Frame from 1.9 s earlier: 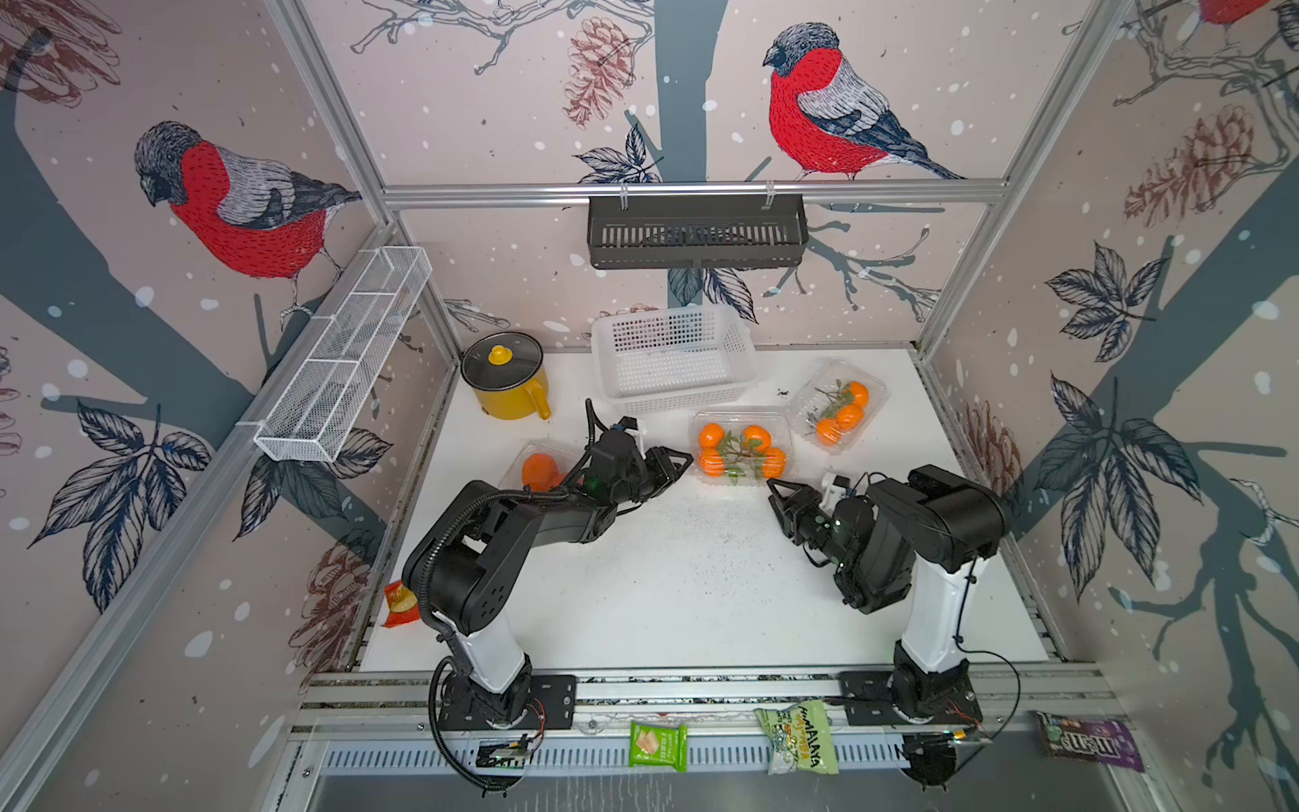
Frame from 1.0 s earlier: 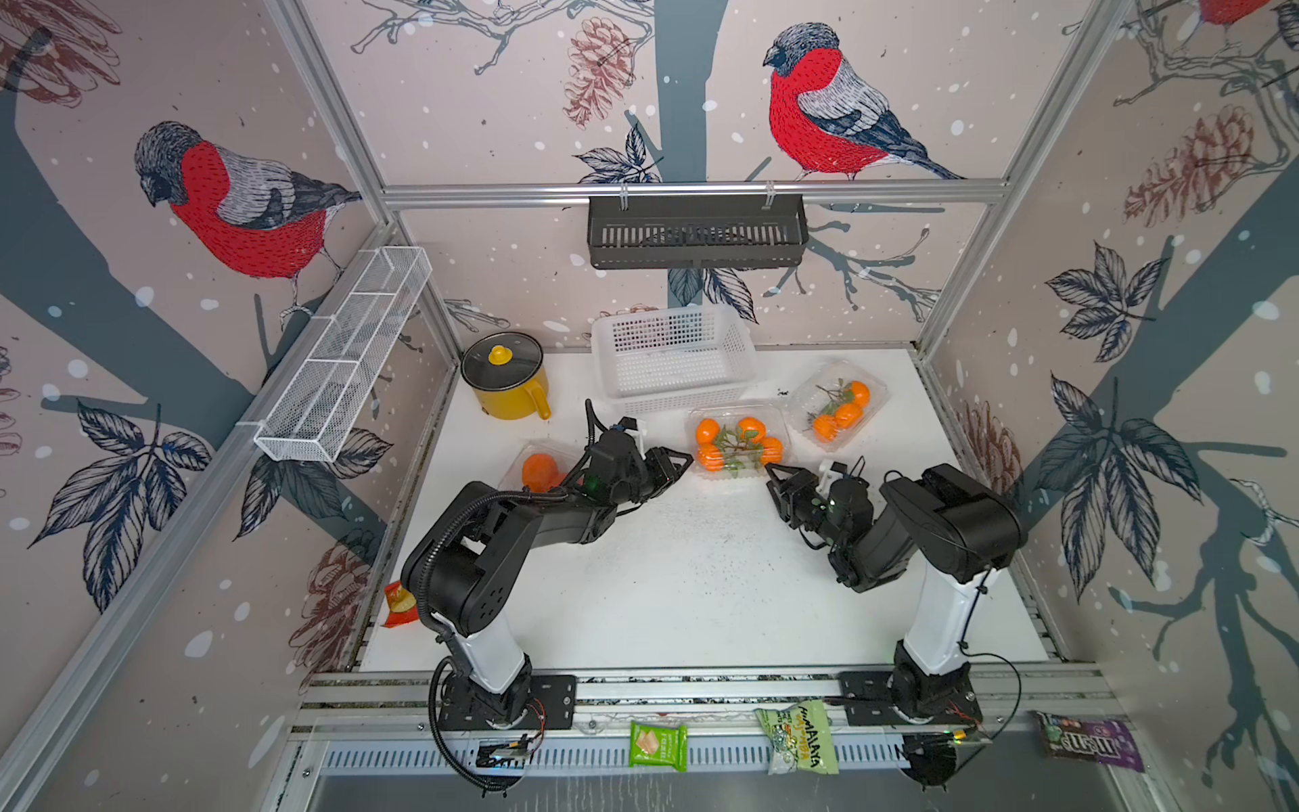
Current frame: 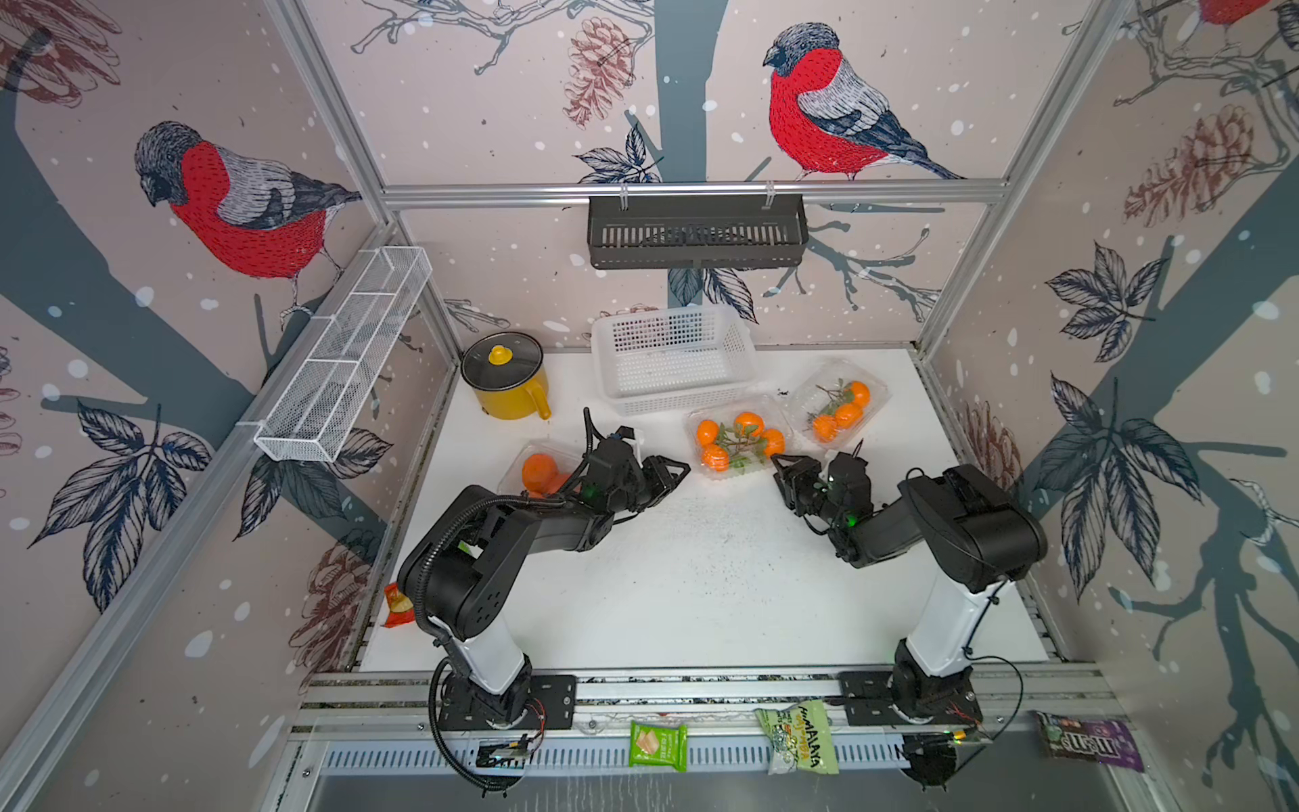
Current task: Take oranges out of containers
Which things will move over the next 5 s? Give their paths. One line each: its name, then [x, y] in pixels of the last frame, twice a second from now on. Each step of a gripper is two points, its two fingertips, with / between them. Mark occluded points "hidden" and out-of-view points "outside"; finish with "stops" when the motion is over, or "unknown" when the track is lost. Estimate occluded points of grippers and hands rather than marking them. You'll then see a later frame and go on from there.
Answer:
robot's left gripper: [679, 477]/[689, 468] [691, 479]/[701, 470] [702, 482]/[710, 472] stops
robot's right gripper: [773, 457]/[776, 474] [772, 458]/[775, 470] [770, 459]/[774, 471] [769, 461]/[774, 473] [769, 459]/[773, 471] [767, 459]/[771, 470] [763, 460]/[768, 471] [746, 463]/[750, 474] [731, 467]/[736, 478] [725, 464]/[730, 475] [719, 468]/[724, 478]

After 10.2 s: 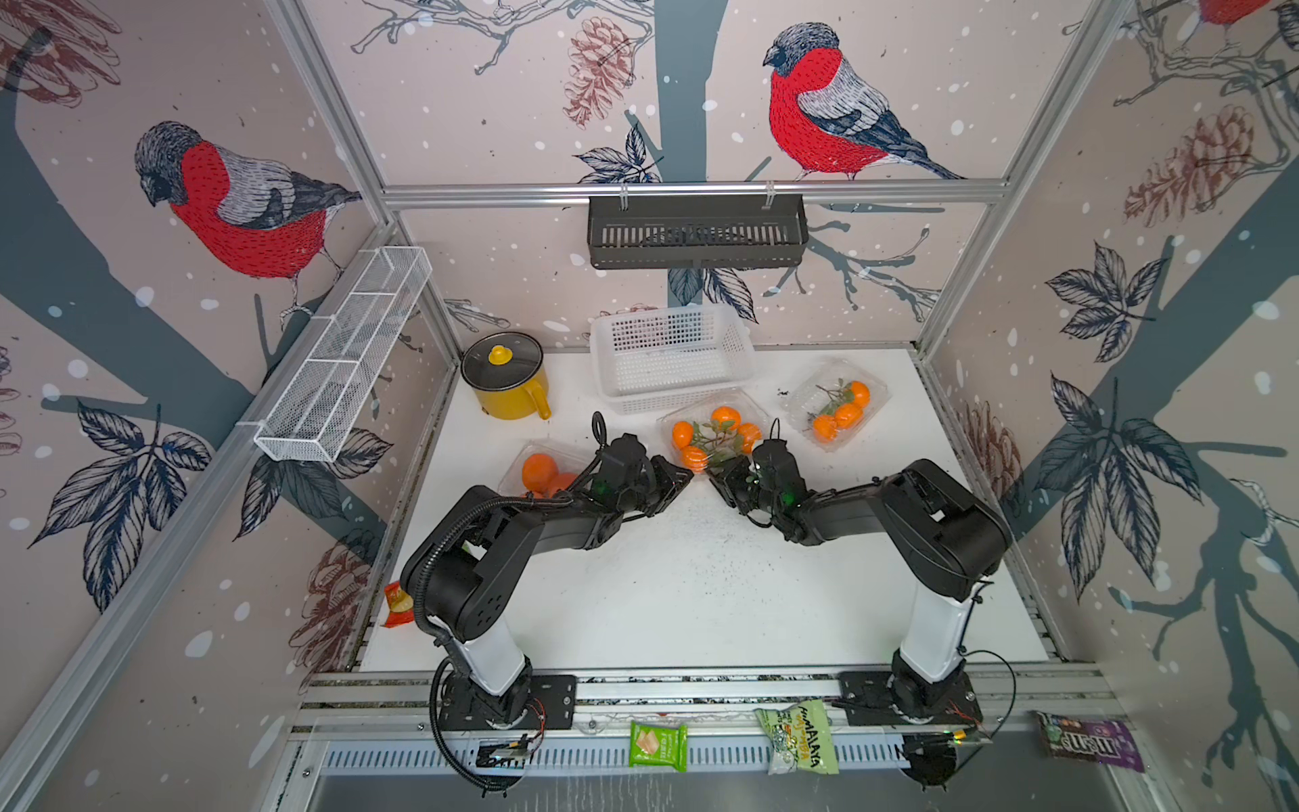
clear plastic clamshell container: [714, 434] [717, 434] [717, 433] [721, 431] [725, 432] [728, 431] [737, 434] [740, 437] [741, 439] [738, 445] [730, 456]
pair of oranges on leafy stem: [735, 428] [737, 428] [738, 425] [742, 426] [747, 429] [751, 430] [761, 430] [763, 431] [762, 433] [759, 439] [753, 453]
pair of oranges on leafy stem: [692, 447] [692, 447] [694, 443] [699, 441] [703, 439] [704, 436] [714, 445] [718, 447] [718, 447] [714, 450] [706, 460]
robot's left gripper: [689, 478]/[693, 473] [690, 480]/[693, 475] [689, 478]/[690, 477] [690, 475]/[690, 474] [694, 462]/[695, 461] [690, 434]/[691, 434] [689, 430]/[691, 427] [678, 451]/[695, 428] [675, 447]/[699, 420] [688, 435]/[714, 411] [682, 458]/[709, 433]
robot's right gripper: [705, 468]/[711, 478] [705, 468]/[710, 478] [704, 469]/[710, 478] [703, 468]/[710, 477] [707, 471]/[715, 480] [705, 453]/[724, 469] [712, 466]/[748, 486] [770, 433]/[808, 454] [773, 413]/[809, 433] [746, 415]/[784, 426] [736, 449]/[777, 457]

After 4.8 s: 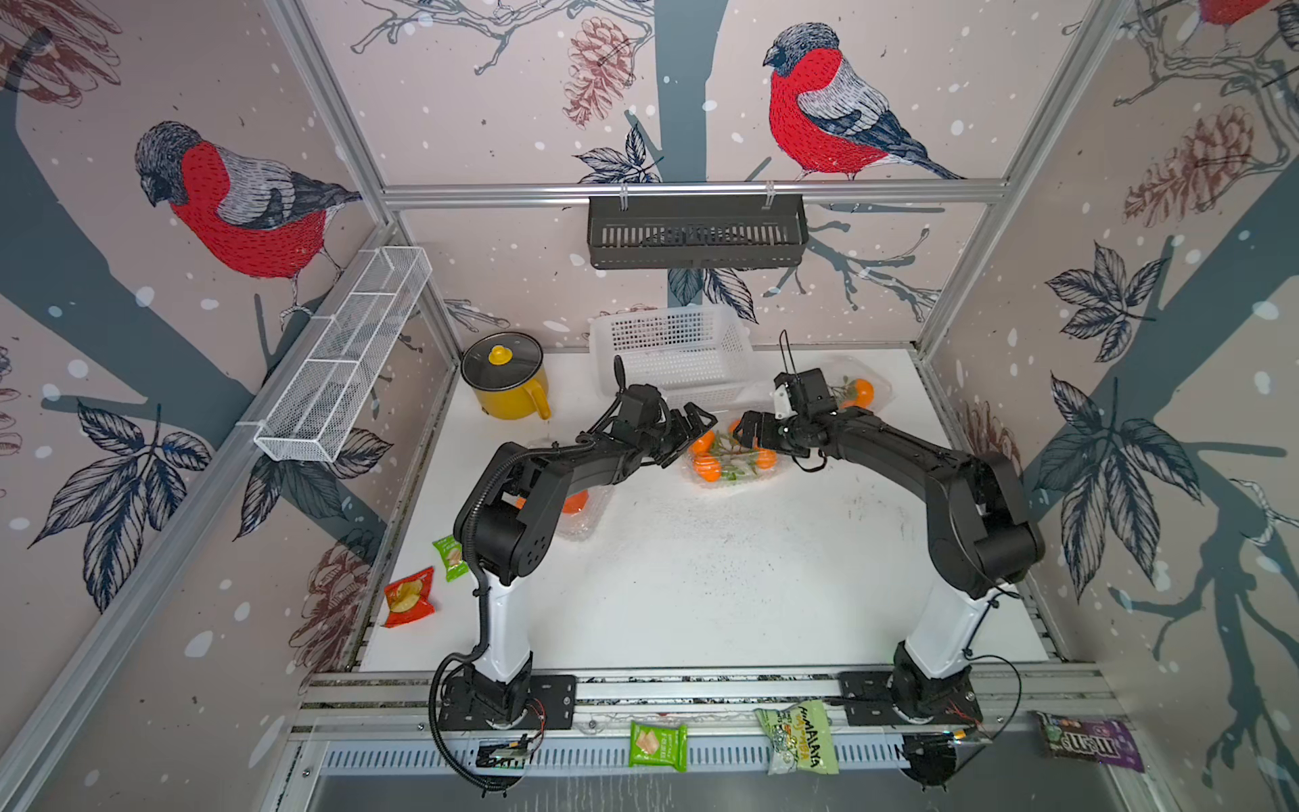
robot's left gripper: [690, 445]/[717, 420] [671, 466]/[698, 440] [662, 470]/[690, 444] [663, 469]/[688, 443] [663, 468]/[689, 442] [663, 466]/[689, 441] [663, 468]/[689, 442] [662, 466]/[688, 441] [663, 464]/[689, 439] [656, 440]/[680, 416] [674, 429]/[693, 402]
robot's right gripper: [734, 434]/[773, 442] [748, 446]/[790, 455] [734, 482]/[769, 501] [721, 466]/[752, 488] [728, 470]/[758, 493] [732, 464]/[760, 489] [737, 461]/[762, 487] [739, 451]/[760, 480] [743, 430]/[757, 458] [724, 373]/[741, 397] [711, 371]/[735, 395]

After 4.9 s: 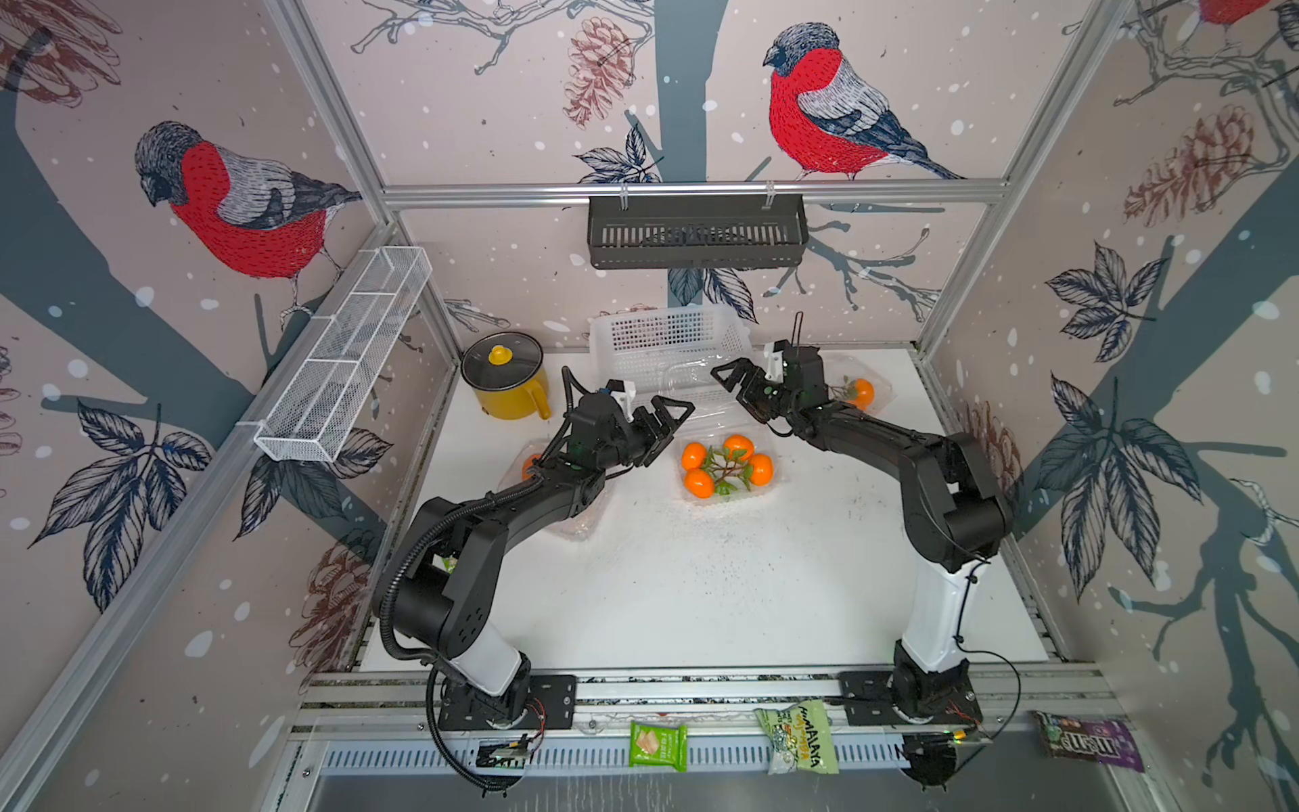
pair of oranges on leafy stem: [747, 459] [747, 459] [747, 461] [747, 462] [747, 465] [752, 469] [761, 473] [765, 475] [765, 476] [768, 477] [782, 447]
robot's left gripper: [673, 434]/[692, 407] [682, 417]/[701, 389] [672, 441]/[697, 416] [696, 445]/[730, 428] [704, 455]/[740, 444] [703, 464]/[739, 456] [728, 480]/[762, 478] [739, 467]/[767, 471] [736, 483]/[755, 489] [740, 486]/[745, 488] [760, 453]/[761, 453]
robot's right gripper: [712, 371]/[735, 395] [740, 402]/[772, 418] [765, 459]/[795, 461] [782, 470]/[796, 473] [780, 451]/[799, 456] [776, 468]/[784, 470] [790, 465]/[810, 473] [802, 454]/[840, 472] stops

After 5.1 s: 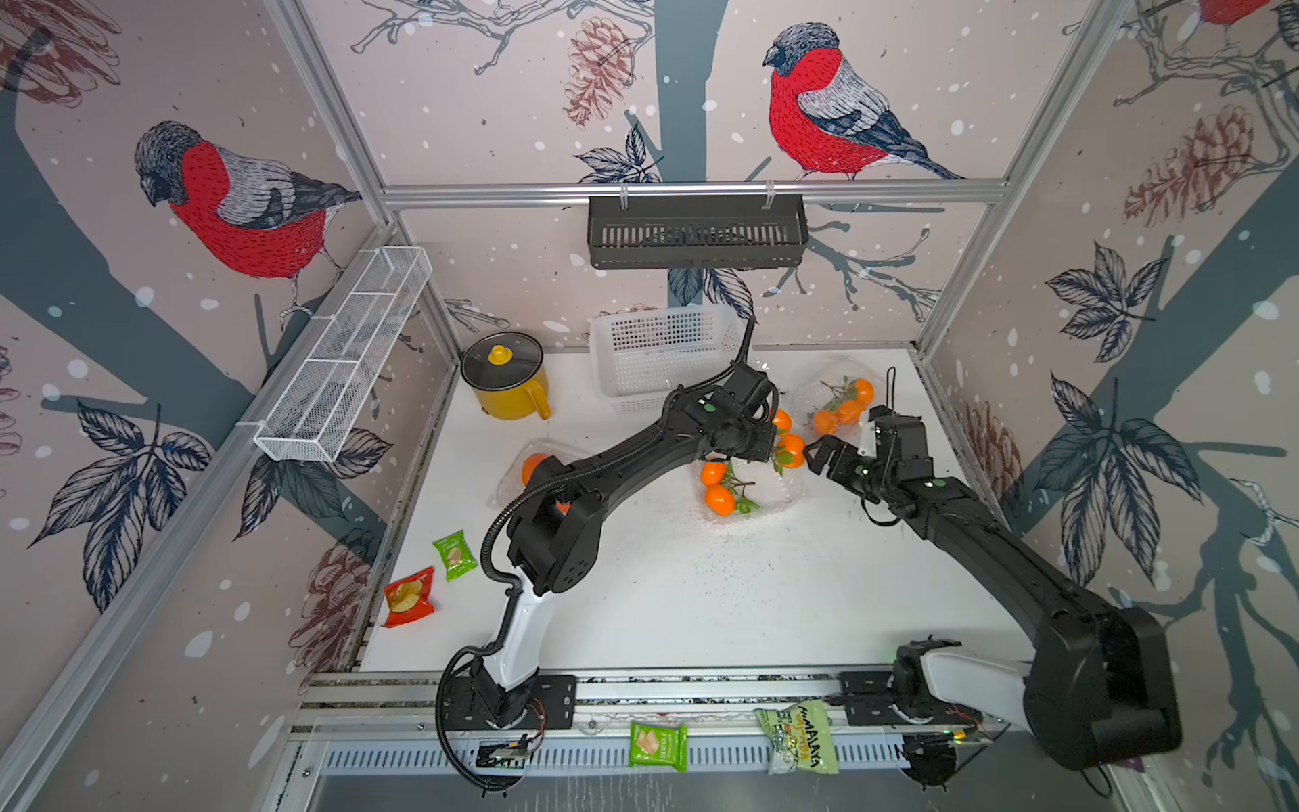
pair of oranges on leafy stem: [786, 438] [727, 361] [647, 327] [632, 364] [636, 370] [649, 365] stops
pair of oranges on leafy stem: [723, 487] [723, 487] [723, 487] [723, 487] [723, 487] [719, 489] [720, 491] [721, 491] [721, 495] [722, 492] [714, 430]
robot's left gripper: [761, 446]/[762, 446] [704, 373]/[706, 373] [635, 337]/[636, 337] [633, 350]/[644, 346] [631, 333]/[669, 319] [637, 385]/[677, 372] [643, 415]/[682, 402] [645, 420]/[683, 407] [644, 428]/[681, 415] [643, 429]/[681, 417] [642, 409]/[680, 397]
robot's right gripper: [806, 450]/[845, 471] [760, 422]/[799, 431] [721, 416]/[761, 419] [728, 439]/[770, 443] [733, 482]/[765, 483] [728, 489]/[753, 487] [744, 483]/[748, 483] [744, 472]/[759, 471] [738, 504]/[758, 500] [742, 505]/[745, 504] [745, 447]/[748, 447]

